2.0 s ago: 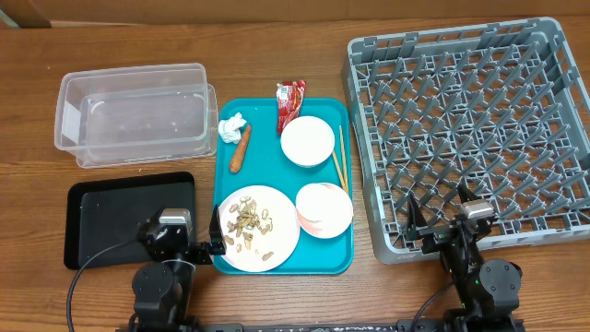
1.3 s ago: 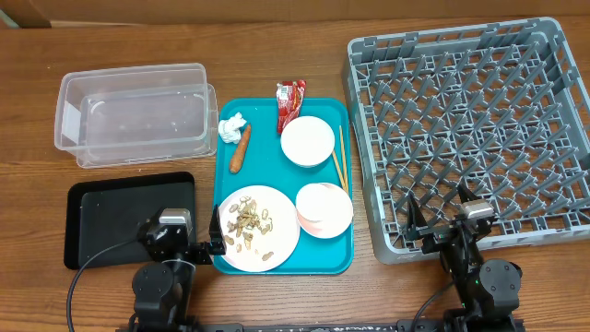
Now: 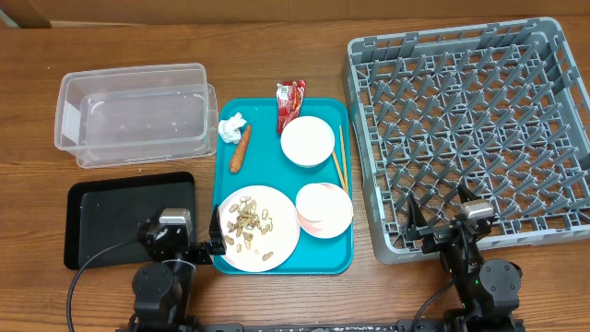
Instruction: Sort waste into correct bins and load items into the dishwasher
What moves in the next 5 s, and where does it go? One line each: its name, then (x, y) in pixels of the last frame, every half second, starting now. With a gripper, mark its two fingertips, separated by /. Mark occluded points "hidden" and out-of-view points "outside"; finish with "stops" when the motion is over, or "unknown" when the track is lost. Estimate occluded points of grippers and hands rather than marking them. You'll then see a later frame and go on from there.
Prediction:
robot's left gripper: (167, 207)/(215, 207) (167, 207)/(215, 207) (167, 207)/(215, 207) (167, 207)/(215, 207) (167, 207)/(215, 207) (167, 207)/(215, 207) (167, 207)/(215, 207) (167, 207)/(215, 207) (209, 201)/(250, 215) (200, 196)/(243, 201) (225, 189)/(264, 179)
robot's right gripper: (410, 196)/(459, 185) (402, 197)/(444, 180) (410, 192)/(453, 178) (397, 132)/(437, 129) (325, 180)/(366, 171) (293, 207)/(338, 195) (305, 196)/(351, 186) (321, 198)/(368, 190) (326, 190)/(375, 182) (330, 184)/(380, 178) (335, 178)/(384, 178)

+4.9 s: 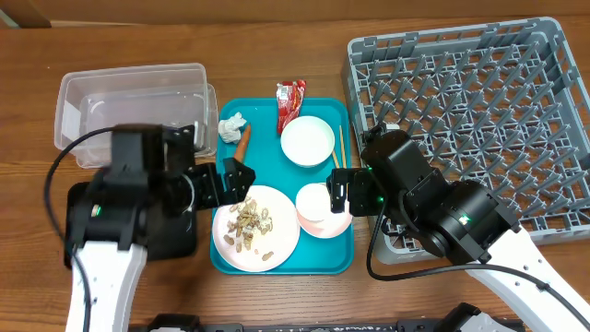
white cup: (315, 202) (315, 202) (316, 202) (317, 203) (294, 158) (286, 157) (282, 156) (283, 163) (277, 168) (312, 149) (412, 140)
robot's left gripper: (213, 184)/(254, 176) (260, 212)/(295, 214) (289, 205)/(312, 207) (300, 202)/(301, 202) (272, 161)/(272, 161) (268, 163)/(268, 163) (267, 160)/(267, 160) (268, 168)/(268, 168) (268, 166)/(269, 162) (259, 180)/(272, 169) (254, 185)/(271, 176)
robot's right gripper: (330, 182)/(379, 178) (373, 156)/(418, 172) (370, 163)/(415, 177) (370, 164)/(415, 178) (346, 164)/(384, 164) (297, 179)/(315, 161) (287, 177)/(307, 155) (284, 185)/(299, 156) (286, 185)/(293, 163) (325, 161)/(337, 148) (421, 149)/(446, 156)

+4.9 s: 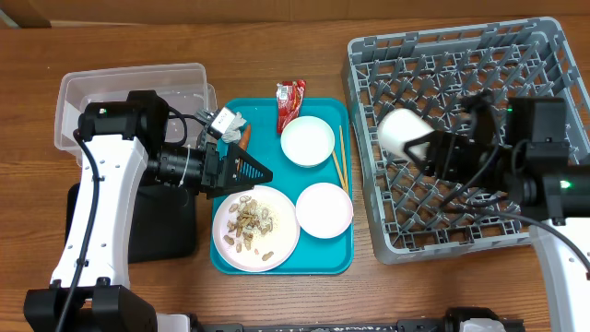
white cup: (406, 134) (435, 164) (437, 172) hidden (437, 169) (437, 169) (437, 169) (437, 169) hidden (437, 169) (437, 169)
pink bowl: (324, 210) (324, 210) (324, 210) (324, 210) (324, 210) (324, 210) (322, 213) (315, 192) (381, 152) (447, 66) (445, 81)
robot's left gripper: (254, 185)/(271, 176) (254, 185)/(271, 176) (253, 183)/(271, 175) (188, 193)/(231, 178) (99, 252)/(153, 215) (90, 250)/(144, 211) stops
robot's right gripper: (407, 147)/(431, 151) (429, 166)/(457, 178) (417, 150)/(455, 165) (370, 174)/(399, 172) (336, 199)/(366, 193) (340, 212)/(360, 207) (345, 216)/(349, 215) (348, 187)/(348, 187) (429, 149)/(430, 149) (466, 96)/(466, 96) (463, 103)/(464, 103)

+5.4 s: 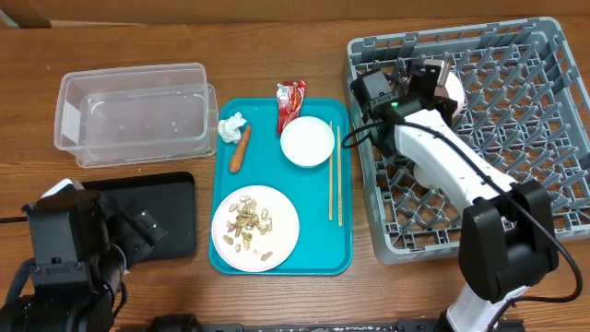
pink bowl: (443, 93) (425, 111) (406, 131) stops
white bowl: (307, 141) (307, 141) (307, 141) (307, 141) (307, 141) (307, 142) (305, 133) (361, 123) (433, 113) (505, 103) (526, 101)
robot's right gripper: (454, 110)/(454, 110) (448, 124)/(448, 124) (401, 138)/(427, 132) (319, 134)/(349, 133) (330, 148)/(344, 152) (322, 162)/(330, 164) (334, 148)/(335, 148) (452, 83)/(453, 83) (528, 94)/(528, 94) (523, 114)/(523, 114) (547, 112)/(547, 112)

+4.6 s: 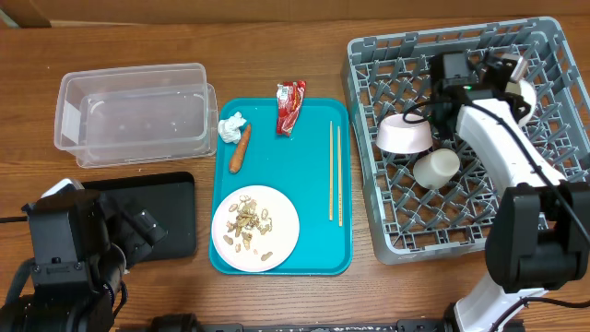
white bowl: (519, 101) (528, 101) (523, 101) (523, 102) (520, 100) (515, 98) (513, 100) (489, 106) (476, 109) stops
robot's right gripper: (528, 113)/(528, 113) (543, 112)/(543, 112) (533, 114)/(533, 114) (535, 111)/(535, 111) (524, 108)/(524, 108) (526, 101)/(526, 101) (527, 107)/(528, 107) (452, 108)/(479, 95) (438, 75)/(491, 73) (374, 132)/(435, 119) (339, 171)/(384, 146)

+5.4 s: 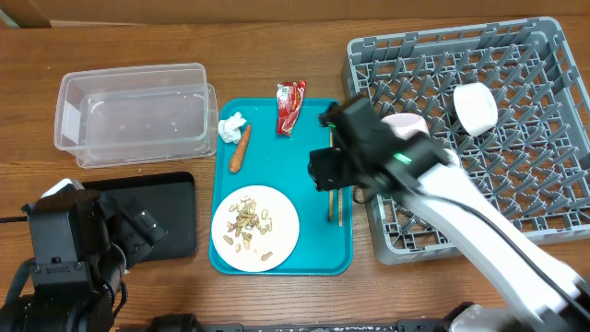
wooden chopstick: (339, 176) (339, 176) (339, 176) (339, 176) (346, 172) (359, 156) (377, 123) hidden hidden hidden hidden
wooden chopstick: (331, 171) (331, 171) (331, 171) (331, 171) (322, 171) (316, 172) (317, 176) stops
robot's right gripper: (311, 170)/(335, 164) (310, 181)/(331, 176) (323, 178)/(337, 175) (321, 183)/(334, 180) (331, 190)/(331, 190) (318, 150)/(318, 150) (382, 121)/(382, 121) (371, 140)/(389, 134) (320, 159)/(336, 153) (324, 191)/(337, 186) (327, 193)/(340, 188)

